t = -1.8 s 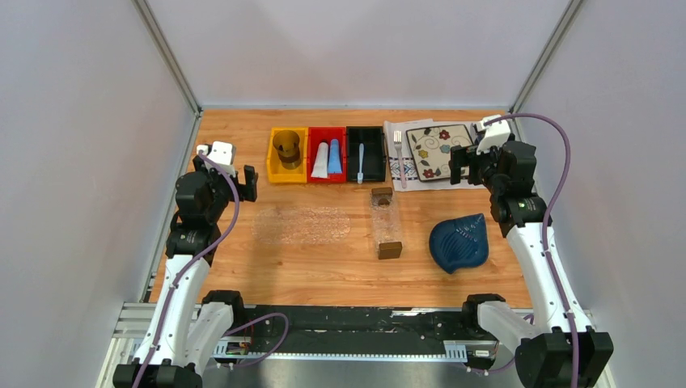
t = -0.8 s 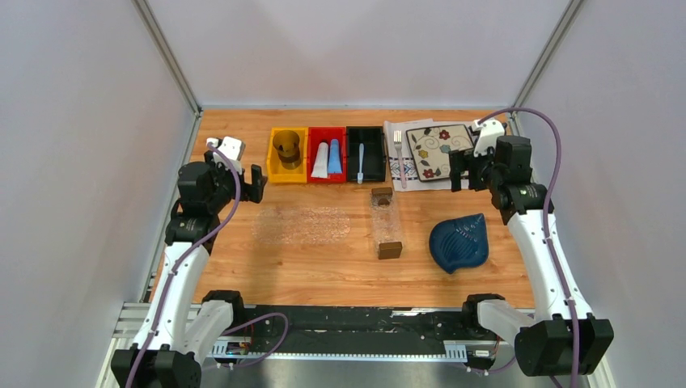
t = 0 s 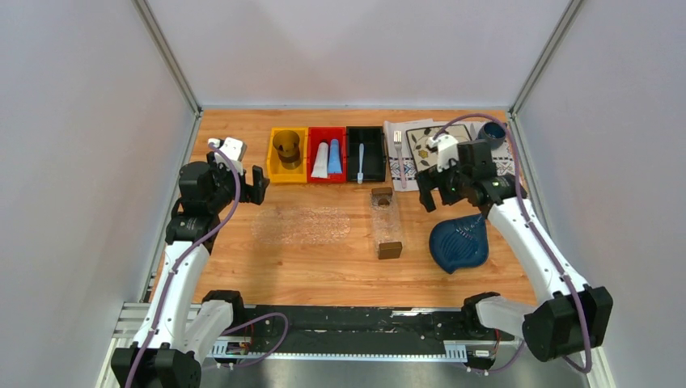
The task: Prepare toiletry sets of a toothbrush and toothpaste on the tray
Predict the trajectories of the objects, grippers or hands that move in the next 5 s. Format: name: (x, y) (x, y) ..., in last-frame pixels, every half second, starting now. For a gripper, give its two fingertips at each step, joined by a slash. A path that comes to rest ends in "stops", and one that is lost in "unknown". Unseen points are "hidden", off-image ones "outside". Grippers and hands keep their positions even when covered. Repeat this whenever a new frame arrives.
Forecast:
clear holder with brown wooden ends: (386, 223) (386, 223) (386, 223) (386, 223) (388, 223) (390, 222) (383, 220) (366, 217) (345, 214) (327, 216) (321, 218)
robot's left gripper: (241, 170)/(268, 179) (238, 170)/(266, 178) (236, 171)/(264, 178) (236, 170)/(264, 178) (236, 171)/(264, 178) (235, 171)/(264, 178) (236, 171)/(264, 178) (231, 172)/(259, 179) (216, 171)/(247, 177) (196, 174)/(228, 176) (196, 177)/(227, 179)
robot's right gripper: (420, 201)/(448, 186) (384, 214)/(408, 198) (373, 216)/(399, 205) (370, 222)/(395, 209) (374, 225)/(398, 211) (376, 219)/(396, 205) (377, 222)/(394, 205) (359, 227)/(368, 204) (342, 219)/(345, 194) (326, 226)/(325, 201) (322, 227)/(319, 203)

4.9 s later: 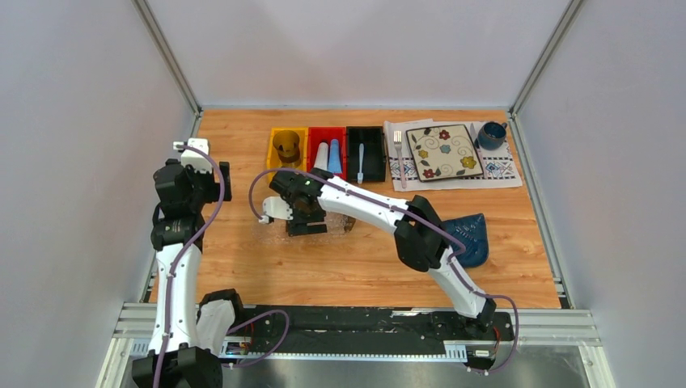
robot's left gripper: (195, 176)/(226, 178) (198, 178)/(229, 180) (200, 180)/(231, 183) (201, 180)/(232, 182) (201, 179)/(232, 182) (206, 178)/(236, 182) (217, 181)/(245, 188) stops
robot's right gripper: (321, 227)/(318, 203) (325, 227)/(321, 204) (322, 226)/(320, 202) (322, 227)/(320, 202) (317, 227)/(316, 199) (316, 223)/(320, 192) (359, 211)/(369, 187) (368, 211)/(374, 196) (361, 215)/(367, 201) (356, 218)/(363, 205) (354, 221)/(360, 207)

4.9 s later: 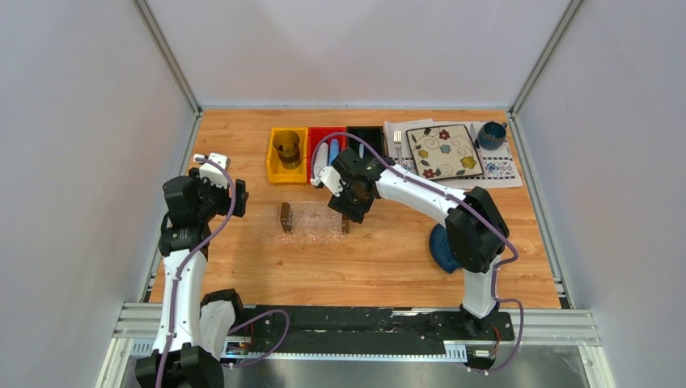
robot's left gripper: (219, 186)/(247, 193) (219, 186)/(247, 193) (219, 185)/(247, 193) (236, 186)/(261, 197) (249, 177)/(272, 188) (261, 182)/(282, 194) (263, 184)/(284, 196) (263, 190)/(283, 202) (257, 179)/(279, 191) (259, 123)/(279, 135) (273, 128)/(286, 142)
robot's right gripper: (354, 221)/(360, 207) (352, 222)/(359, 208) (352, 223)/(359, 208) (357, 219)/(365, 202) (371, 219)/(380, 201) (373, 220)/(382, 202) (374, 220)/(383, 202) (374, 219)/(384, 202) (374, 219)/(384, 202) (381, 210)/(393, 193) (381, 210)/(394, 193)

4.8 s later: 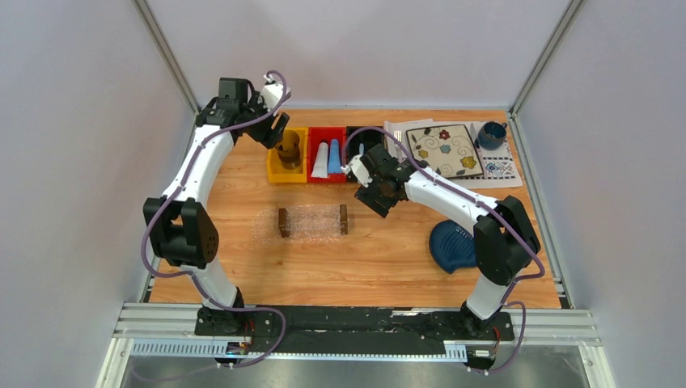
brown translucent cup: (287, 148) (287, 148) (287, 148) (287, 148) (287, 148) (286, 150) (286, 150) (282, 144) (277, 136) (271, 158) (264, 184)
robot's left gripper: (267, 126)/(283, 139) (280, 136)/(290, 151) (286, 141)/(293, 155) (290, 145)/(295, 158) (290, 151)/(294, 162) (292, 156)/(293, 159) (291, 156)/(292, 157) (290, 154)/(290, 155) (283, 140)/(284, 141) (264, 168)/(265, 169) (260, 204)/(261, 205)

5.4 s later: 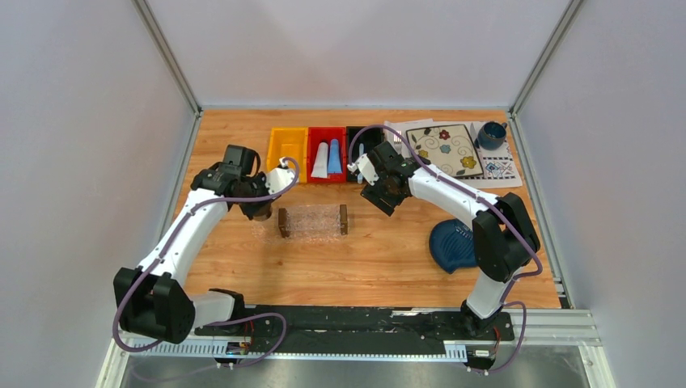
brown translucent cup: (258, 206) (260, 213) (262, 215) stops
robot's left gripper: (263, 208)/(264, 210) (264, 219)/(264, 220) (265, 220)/(266, 221) (266, 221)/(267, 222) (267, 224)/(268, 225) (268, 223)/(269, 225) (269, 224)/(270, 225) (269, 225)/(270, 226) (269, 225)/(269, 226) (264, 223)/(267, 229) (262, 216)/(267, 225)

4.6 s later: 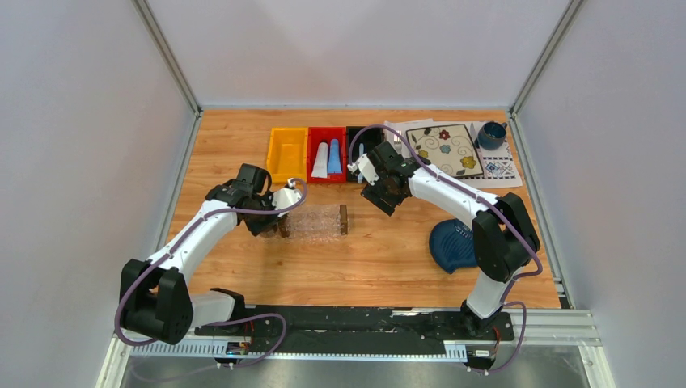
robot's left gripper: (264, 223)/(267, 230) (262, 213)/(267, 223) (259, 195)/(266, 206) (256, 182)/(267, 193) (255, 173)/(267, 183) (253, 176)/(265, 186) stops
robot's right gripper: (388, 209)/(400, 192) (387, 210)/(399, 193) (388, 209)/(401, 192) (382, 184)/(396, 169) (366, 158)/(382, 148) (362, 155)/(379, 147) (360, 154)/(376, 147) (340, 144)/(357, 137) (322, 153)/(338, 146) (317, 158)/(333, 152) (316, 158)/(331, 152)

